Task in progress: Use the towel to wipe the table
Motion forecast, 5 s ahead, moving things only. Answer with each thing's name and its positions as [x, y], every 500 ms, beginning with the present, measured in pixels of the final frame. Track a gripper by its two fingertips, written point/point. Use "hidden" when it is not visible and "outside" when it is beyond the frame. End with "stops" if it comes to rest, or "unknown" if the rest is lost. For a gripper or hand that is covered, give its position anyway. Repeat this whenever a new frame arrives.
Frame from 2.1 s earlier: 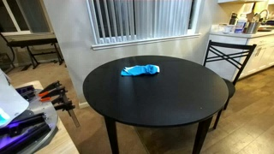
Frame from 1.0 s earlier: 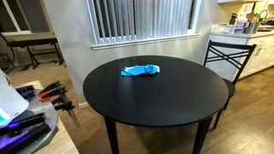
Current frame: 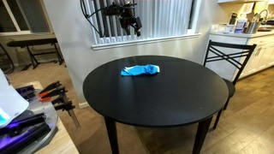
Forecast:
gripper: [139, 36]/[129, 35] [142, 45]/[133, 44] [142, 45]/[133, 43] [140, 52]/[131, 51] [145, 58]/[136, 57] [150, 63]/[141, 62] [147, 68]/[139, 67] [145, 70]/[138, 69] [143, 71]/[140, 70] stops

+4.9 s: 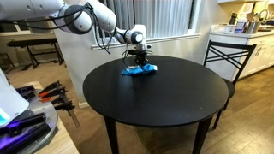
blue and white towel: [140, 69] [152, 74] [165, 80] [156, 76] [138, 69] [129, 68] [137, 71] [146, 77] [144, 75] [142, 72] [140, 69]
gripper: [142, 70]/[141, 70] [150, 73]/[149, 73] [167, 81]/[166, 81] [159, 77]/[158, 77] [138, 70]/[137, 70] [131, 68]/[130, 68] [139, 73]/[138, 72] [148, 79]/[147, 78] [155, 85]/[154, 84] [152, 76]/[151, 76] [142, 71]/[141, 70]

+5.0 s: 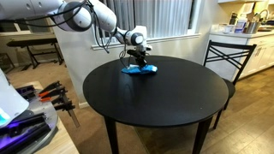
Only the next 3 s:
blue and white towel: [140, 69] [140, 72] [142, 77] [141, 81] stops
gripper: [142, 71]/[141, 70] [142, 73]/[141, 73] [145, 79]/[143, 79] [144, 83]/[139, 81] [145, 78]/[137, 74] [142, 75]/[134, 71] [142, 75]/[134, 71]

